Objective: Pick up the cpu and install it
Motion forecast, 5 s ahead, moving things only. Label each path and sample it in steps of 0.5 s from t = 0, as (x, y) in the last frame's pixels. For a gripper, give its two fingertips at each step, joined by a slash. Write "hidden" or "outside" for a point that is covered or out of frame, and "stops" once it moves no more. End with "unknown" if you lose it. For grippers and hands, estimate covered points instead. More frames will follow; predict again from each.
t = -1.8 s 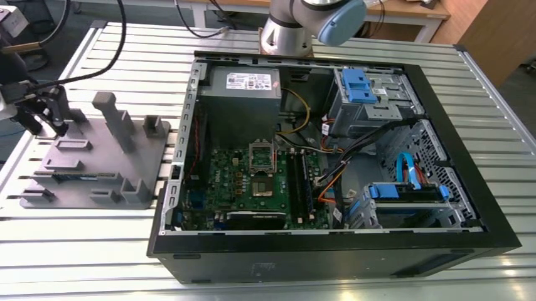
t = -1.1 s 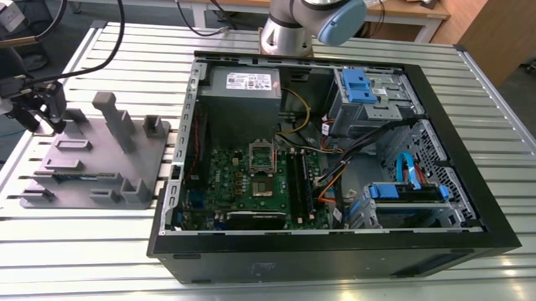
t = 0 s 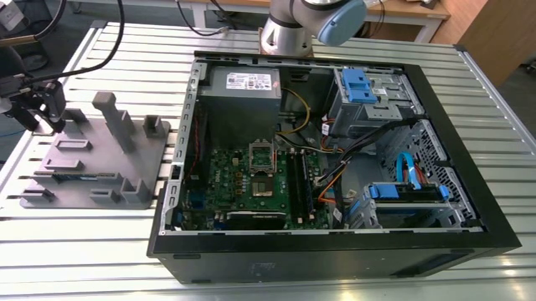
square silver CPU chip: (43, 127) (41, 125) (39, 123) (37, 121) (35, 119) (35, 119) (34, 118) (33, 116) stops
gripper: (64, 137)/(42, 137) (63, 136)/(40, 135) (60, 133)/(38, 133) (58, 131)/(35, 130) (57, 129)/(34, 128) (56, 128)/(33, 128) (56, 128)/(33, 128) (55, 127)/(32, 127) stops

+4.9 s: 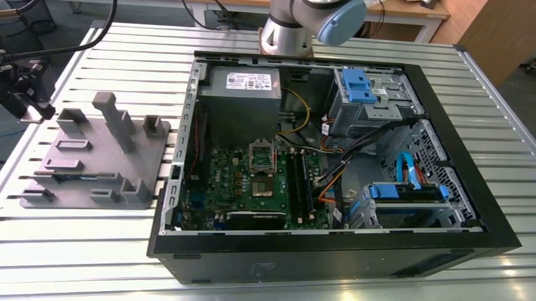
square silver CPU chip: (31, 115) (30, 114) (30, 113) (29, 113) (29, 112) (28, 111) (27, 110) (26, 109) stops
gripper: (53, 125)/(30, 125) (53, 124)/(29, 124) (53, 124)/(29, 124) (52, 123)/(29, 123) (51, 123)/(28, 122) (51, 122)/(27, 121) (50, 121)/(26, 121) (49, 120)/(25, 120) stops

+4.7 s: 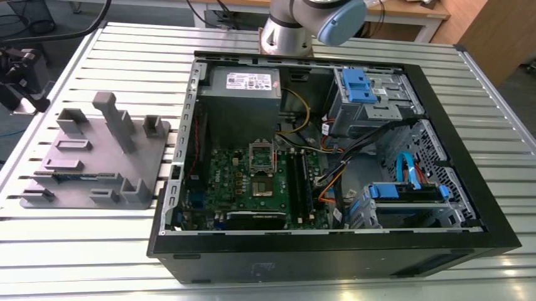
square silver CPU chip: (24, 107) (23, 106) (23, 105) (22, 104) (21, 103) (20, 102) (19, 101) (19, 101) stops
gripper: (47, 118)/(23, 117) (47, 117)/(23, 116) (46, 116)/(22, 116) (45, 115)/(21, 115) (45, 114)/(20, 114) (44, 113)/(19, 113) (43, 113)/(19, 112) (43, 112)/(18, 112) stops

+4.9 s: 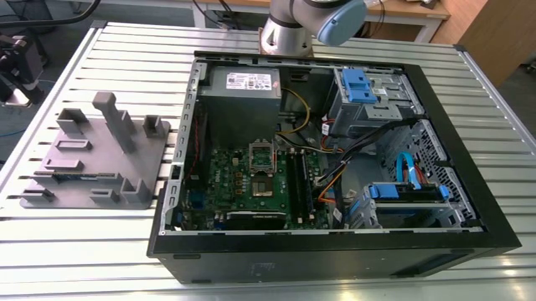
square silver CPU chip: (17, 98) (16, 97) (15, 96) (14, 95) (12, 92) (9, 90) (7, 87) (5, 84) (3, 82) (1, 79) (0, 76)
gripper: (41, 109)/(16, 109) (40, 108)/(15, 108) (39, 107)/(14, 107) (38, 106)/(13, 105) (36, 103)/(10, 103) (34, 101)/(8, 101) (32, 99)/(6, 98) (29, 96)/(3, 95) (26, 92)/outside (23, 89)/outside (22, 87)/outside

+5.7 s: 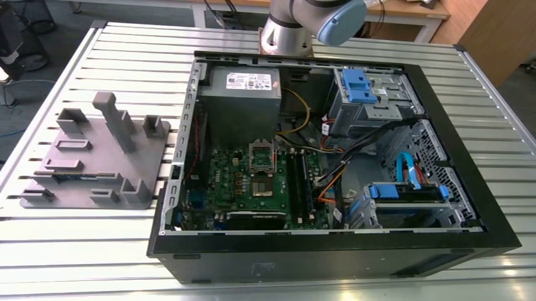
square silver CPU chip: (0, 74) (4, 75) (8, 75) (11, 75) (15, 75) (21, 76) (27, 76) (33, 76) (41, 77) (50, 77) (58, 78)
gripper: (22, 87)/outside (24, 87)/outside (29, 87)/(2, 86) (35, 87)/(8, 87) (40, 87)/(13, 87) (45, 88)/(18, 87) (50, 88)/(23, 87) (56, 88)/(29, 88) (63, 88)/(36, 88) (71, 88)/(45, 88) (79, 89)/(52, 88)

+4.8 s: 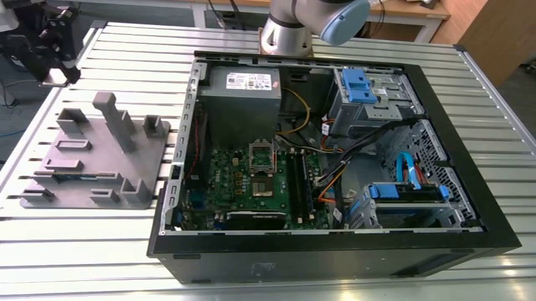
square silver CPU chip: (55, 78) (63, 78) (70, 78) (80, 79) (90, 80) (100, 81) (111, 81) (121, 82) (132, 83) (142, 83) (152, 84)
gripper: (76, 89)/(50, 88) (83, 89)/(57, 88) (90, 89)/(64, 89) (100, 89)/(74, 89) (110, 90)/(84, 89) (120, 90)/(94, 90) (130, 90)/(104, 90) (140, 91)/(114, 90) (150, 91)/(124, 91) (160, 91)/(134, 91) (170, 92)/(144, 91)

